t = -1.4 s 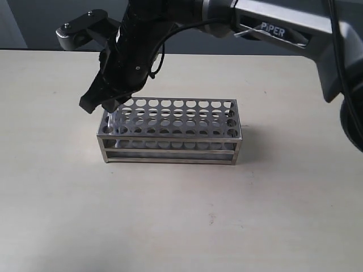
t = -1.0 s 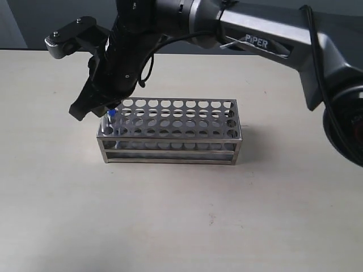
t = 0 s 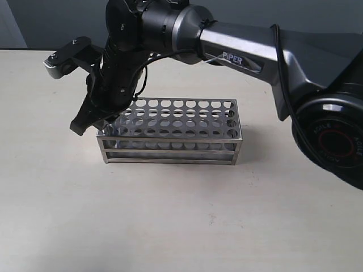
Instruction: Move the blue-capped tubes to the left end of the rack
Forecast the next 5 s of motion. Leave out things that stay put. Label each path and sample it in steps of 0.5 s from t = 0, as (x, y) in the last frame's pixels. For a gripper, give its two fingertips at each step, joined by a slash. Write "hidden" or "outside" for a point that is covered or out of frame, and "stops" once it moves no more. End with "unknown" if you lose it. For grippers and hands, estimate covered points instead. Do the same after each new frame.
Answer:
robot's right gripper: (91, 129)/(97, 124) (92, 133)/(100, 126) (87, 148)/(110, 131) (96, 99)/(122, 80) outside outside outside outside outside stops

